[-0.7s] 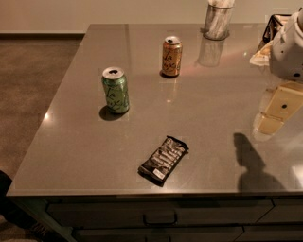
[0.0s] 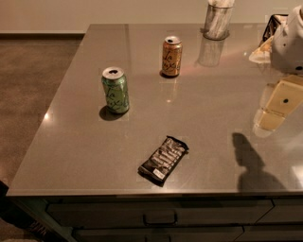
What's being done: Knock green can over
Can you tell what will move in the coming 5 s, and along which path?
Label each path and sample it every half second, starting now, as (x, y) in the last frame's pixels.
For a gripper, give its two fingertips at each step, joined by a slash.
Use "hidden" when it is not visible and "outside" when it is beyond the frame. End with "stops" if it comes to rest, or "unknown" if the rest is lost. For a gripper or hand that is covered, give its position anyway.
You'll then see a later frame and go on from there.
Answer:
green soda can: (116, 91) (116, 91) (116, 91) (116, 91) (116, 91) (116, 91) (116, 91) (114, 91) (119, 86) (129, 80) (144, 78)
robot gripper: (259, 133)/(250, 59) (227, 128)/(226, 59) (194, 122)/(201, 59) (162, 116)/(178, 59) (132, 109)/(156, 62) (108, 105)/(138, 64) (96, 107)/(125, 68) (98, 99)/(112, 77) (105, 90)/(113, 74) (117, 84)/(124, 68) (134, 84)/(139, 68)

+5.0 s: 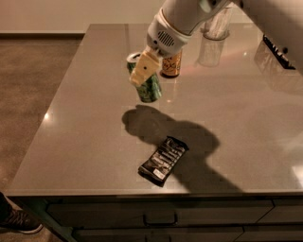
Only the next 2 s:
green soda can: (144, 78) (150, 83) (155, 89) (159, 93) (157, 97)
robot gripper: (134, 84)/(139, 68) (141, 91)/(144, 73) (147, 97)/(148, 79) (150, 104)/(151, 84) (148, 111)/(148, 88)

